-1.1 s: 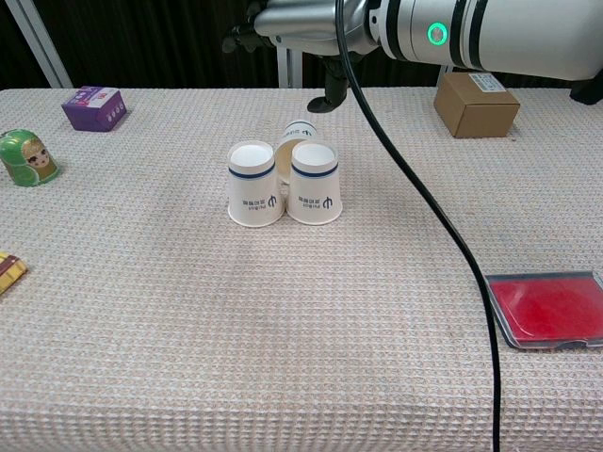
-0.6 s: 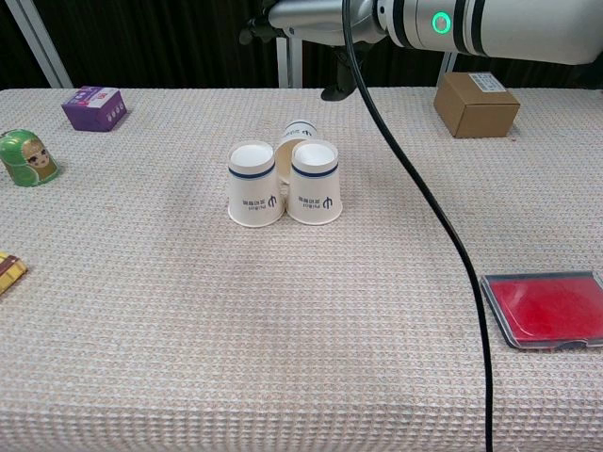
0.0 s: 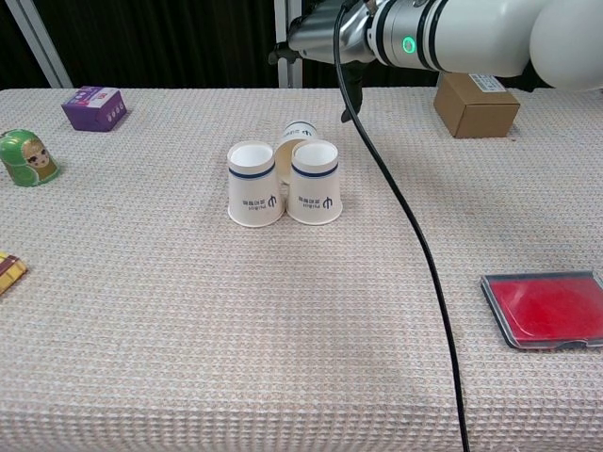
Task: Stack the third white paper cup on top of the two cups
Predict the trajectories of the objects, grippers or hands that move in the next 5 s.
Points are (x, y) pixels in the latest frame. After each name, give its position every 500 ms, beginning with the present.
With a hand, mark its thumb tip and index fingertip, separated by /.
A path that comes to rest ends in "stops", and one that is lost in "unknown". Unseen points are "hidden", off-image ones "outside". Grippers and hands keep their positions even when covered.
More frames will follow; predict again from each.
white paper cup: (298, 151) (298, 151) (298, 151) (297, 150) (303, 143) (338, 114) (503, 145) (478, 178) (473, 185) stops
five-fingered robot hand: (344, 120)/(271, 61) (311, 130)/(267, 62) (316, 137)/(282, 71) (318, 140)/(286, 84) (316, 136)/(288, 96) (339, 112)/(321, 75) (484, 140)/(467, 98) (465, 162)/(450, 96) (525, 168)/(462, 100) (522, 193)/(452, 137) (514, 204)/(460, 153)

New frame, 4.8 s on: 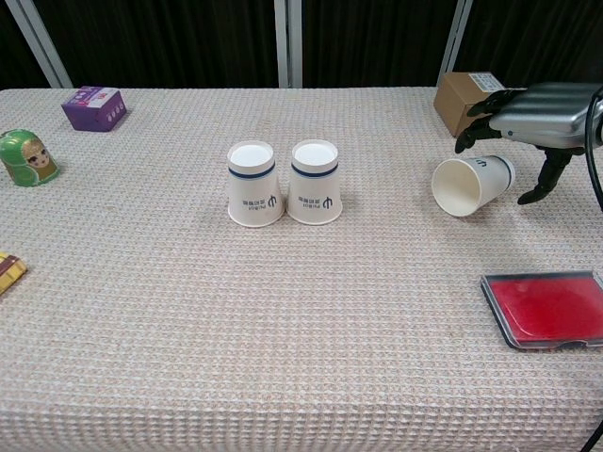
white paper cup: (473, 185) (473, 185) (473, 185) (464, 183) (426, 113) (307, 54) (283, 80) (281, 103) (280, 116) stops
five-fingered robot hand: (520, 202)/(458, 150) (505, 208)/(463, 158) (497, 200)/(469, 153) (489, 196)/(472, 156) (456, 121)/(421, 74) (343, 38)/(279, 17) (312, 58)/(247, 59) (310, 80)/(236, 86) (315, 88)/(227, 92) (363, 33)/(287, 5) outside

